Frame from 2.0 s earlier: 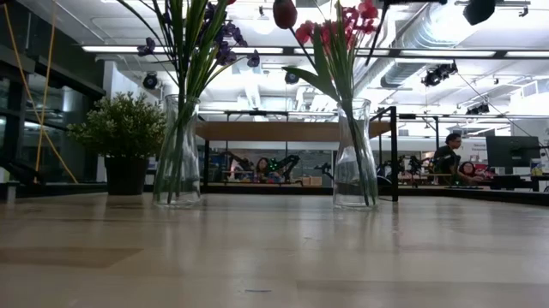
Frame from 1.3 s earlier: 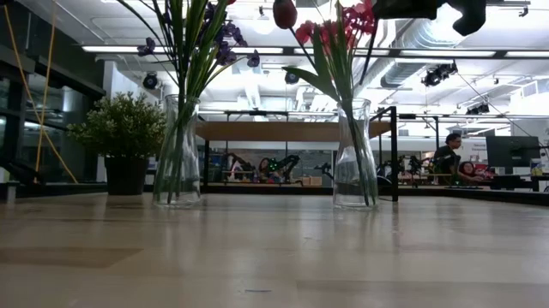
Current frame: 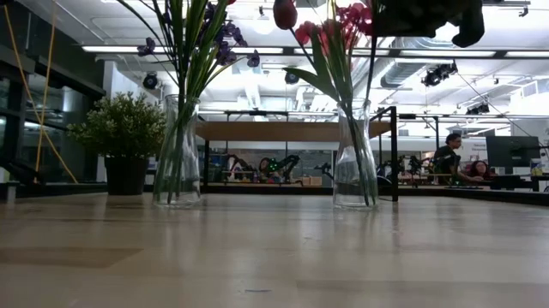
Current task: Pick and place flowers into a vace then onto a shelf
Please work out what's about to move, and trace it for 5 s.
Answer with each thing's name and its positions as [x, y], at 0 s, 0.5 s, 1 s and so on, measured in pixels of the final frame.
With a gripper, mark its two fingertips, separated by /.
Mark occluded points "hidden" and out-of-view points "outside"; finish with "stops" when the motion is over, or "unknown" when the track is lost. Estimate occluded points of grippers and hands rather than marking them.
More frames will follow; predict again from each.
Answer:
pink flower stem: [375, 15] [370, 27] [366, 41] [364, 53] [361, 65] [364, 72] [369, 85] [372, 89] stops
robot's right gripper: [370, 34]/[370, 34] [362, 42]/[364, 44] [356, 47]/[362, 51] [351, 49]/[362, 55] [342, 50]/[360, 61] [353, 44]/[369, 57] [357, 42]/[370, 58] [384, 39]/[390, 58] [458, 44]/[448, 75] outside outside

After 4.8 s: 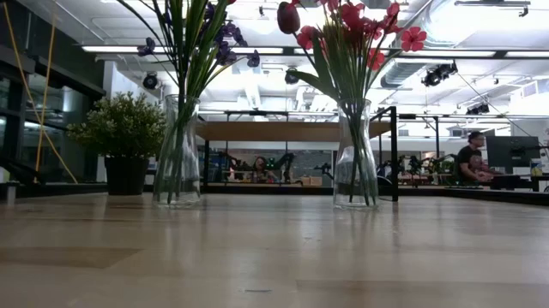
robot's right gripper: outside outside [521, 147]/[506, 142] [480, 168]/[477, 164] [431, 121]/[436, 147] [422, 90]/[428, 121] [391, 107]/[403, 121] [391, 115]/[398, 131] [390, 114]/[398, 133] [373, 120]/[386, 138] [355, 122]/[368, 136]

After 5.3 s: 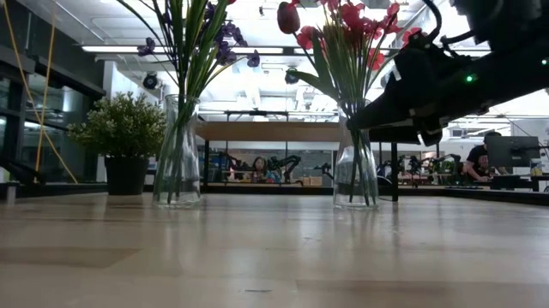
pink flower stem: [372, 90] [373, 91] [373, 92] [374, 94] [374, 95] [373, 57] [371, 10] [384, 0] [370, 19] [362, 45] [363, 52]
glass vase with red and pink flowers: [354, 154] [354, 154] [354, 153] [352, 150] [351, 147] [352, 109] [353, 62] [371, 32] [355, 57] [347, 81] [348, 87]
robot's right gripper: [347, 124]/[359, 137] [340, 128]/[353, 140] [337, 125]/[351, 138] [338, 126]/[350, 137] [339, 123]/[346, 130] [315, 88]/[323, 97] [328, 41]/[336, 48] [363, 15]/[372, 21] [345, 39]/[354, 46] [335, 66]/[343, 70] [337, 73]/[346, 77]

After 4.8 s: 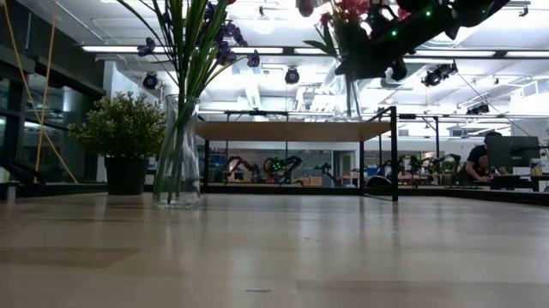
robot's right gripper: [336, 71]/[345, 76] [338, 73]/[347, 78] [331, 80]/[341, 84] [330, 82]/[341, 87] [330, 83]/[344, 87] [329, 82]/[345, 88] [335, 72]/[351, 77] [357, 61]/[372, 67] [384, 45]/[394, 58] [390, 22]/[394, 44] [395, 8]/[395, 35]

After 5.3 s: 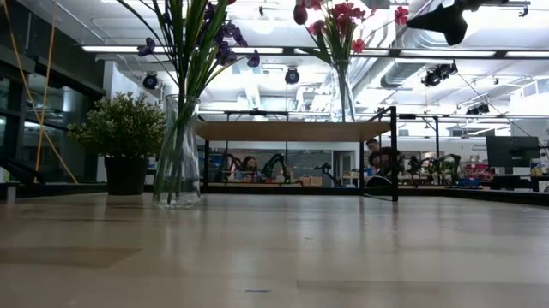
glass vase with purple flowers: [178, 151] [178, 151] [178, 151] [178, 151] [178, 151] [178, 151] [178, 151] [178, 151] [175, 151] [192, 100] [209, 48]
robot's left gripper: outside/[19, 13] [67, 94]/[95, 71] [81, 114]/[122, 95] [127, 130]/[171, 111] [152, 126]/[193, 114] [162, 121]/[202, 114] [172, 124]/[211, 118] [175, 131]/[210, 126] [182, 130]/[205, 127] [202, 61]/[224, 53] outside
robot's right gripper: outside/[403, 24] outside/[409, 14] stops

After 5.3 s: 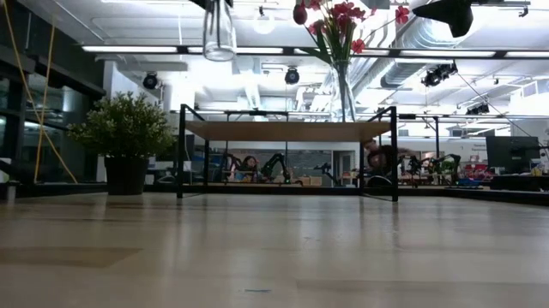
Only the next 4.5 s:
glass vase with purple flowers: [219, 17] [243, 43] [244, 78] [246, 83] [248, 88] [250, 92] stops
robot's left gripper: [216, 9]/[235, 2] [239, 39]/[256, 32] [242, 69]/[257, 63] [244, 78]/[259, 73] [249, 88]/[264, 84] [250, 89]/[265, 85] [245, 93]/[272, 86] stops

